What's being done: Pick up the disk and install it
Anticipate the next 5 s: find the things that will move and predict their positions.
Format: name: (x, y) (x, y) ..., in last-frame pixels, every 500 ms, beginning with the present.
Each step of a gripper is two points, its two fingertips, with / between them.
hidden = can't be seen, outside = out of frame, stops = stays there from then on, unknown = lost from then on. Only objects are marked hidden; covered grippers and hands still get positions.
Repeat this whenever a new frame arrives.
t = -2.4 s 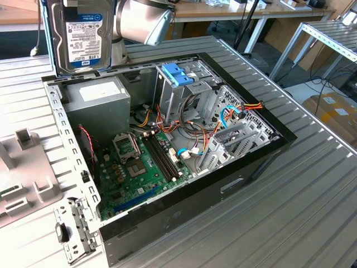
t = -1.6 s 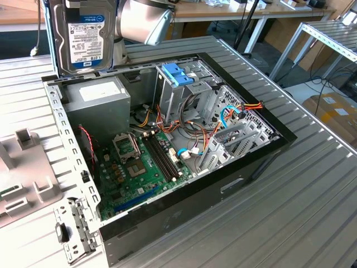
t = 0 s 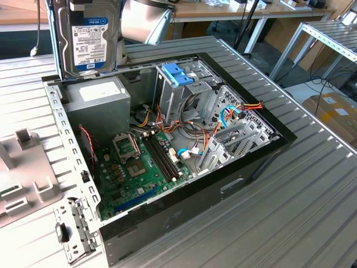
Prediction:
hard disk in blue caddy: (86, 36) (87, 37) (88, 38) (90, 39) (90, 40) (91, 41) (93, 43) (94, 44) (95, 45) (96, 46) (97, 47)
gripper: (70, 19)/(77, 29) (72, 20)/(79, 30) (73, 21)/(80, 31) (74, 23)/(82, 33) (75, 24)/(82, 34) (76, 25)/(84, 35) (78, 26)/(85, 37) (79, 28)/(86, 38) (80, 29)/(88, 39) (81, 30)/(89, 41) (82, 31)/(90, 42)

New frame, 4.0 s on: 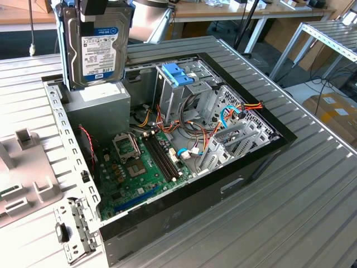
hard disk in blue caddy: (95, 45) (96, 46) (97, 47) (98, 48) (99, 49) (100, 50) (102, 51) (103, 53) (104, 54) (106, 56) (108, 57)
gripper: (80, 29)/(88, 39) (81, 30)/(89, 41) (82, 31)/(90, 42) (83, 32)/(91, 43) (84, 33)/(92, 44) (85, 34)/(93, 45) (87, 35)/(95, 46) (88, 36)/(96, 47) (90, 38)/(98, 49) (91, 39)/(99, 50) (93, 40)/(101, 51)

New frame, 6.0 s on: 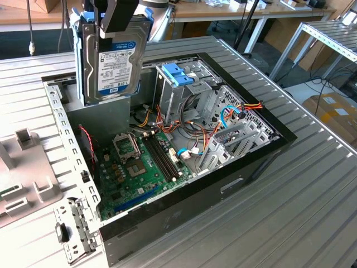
hard disk in blue caddy: (112, 60) (113, 61) (115, 62) (116, 63) (118, 65) (120, 67) (124, 70) (133, 77) (139, 81) (141, 83) (143, 84)
gripper: (98, 44)/(106, 55) (99, 45)/(108, 56) (101, 46)/(109, 57) (102, 47)/(111, 59) (104, 48)/(113, 60) (106, 49)/(114, 61) (108, 52)/(117, 63) (121, 61)/(131, 74) (127, 65)/(136, 77) (129, 67)/(139, 79) (130, 68)/(140, 80)

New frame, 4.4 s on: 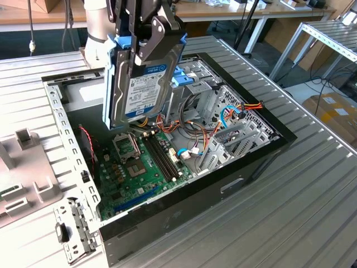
hard disk in blue caddy: (141, 83) (142, 84) (144, 86) (147, 87) (150, 89) (152, 91) (155, 92) (158, 94) (161, 95) (163, 96) (168, 97)
gripper: (128, 66)/(138, 79) (130, 67)/(140, 80) (132, 69)/(142, 82) (135, 71)/(145, 84) (138, 73)/(148, 86) (141, 75)/(152, 88) (143, 76)/(154, 89) (147, 78)/(157, 91) (149, 79)/(160, 92) (152, 80)/(163, 93) (158, 81)/(168, 94)

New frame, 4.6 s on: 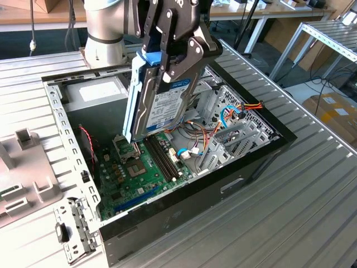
hard disk in blue caddy: (164, 97) (169, 98) (173, 99) (179, 101) (183, 103) (187, 105) (191, 106) (195, 107) (198, 108) (201, 109) (203, 110)
gripper: (153, 80)/(164, 93) (159, 81)/(169, 95) (164, 82)/(175, 95) (169, 84)/(180, 97) (173, 85)/(184, 98) (177, 87)/(189, 100) (182, 88)/(193, 102) (186, 90)/(198, 103) (191, 92)/(203, 105) (193, 93)/(205, 107) (194, 93)/(205, 107)

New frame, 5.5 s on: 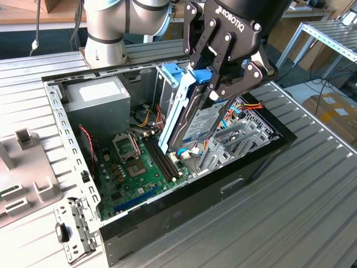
hard disk in blue caddy: (204, 110) (204, 111) (205, 111) (207, 111) (209, 110) (211, 110) (213, 110) (217, 109) (220, 108) (223, 108) (225, 107)
gripper: (194, 93)/(205, 107) (195, 94)/(206, 107) (196, 94)/(207, 108) (197, 94)/(208, 108) (199, 93)/(210, 107) (202, 93)/(213, 106) (205, 92)/(216, 105) (209, 91)/(220, 104) (212, 90)/(223, 103) (215, 90)/(226, 102) (218, 90)/(229, 103)

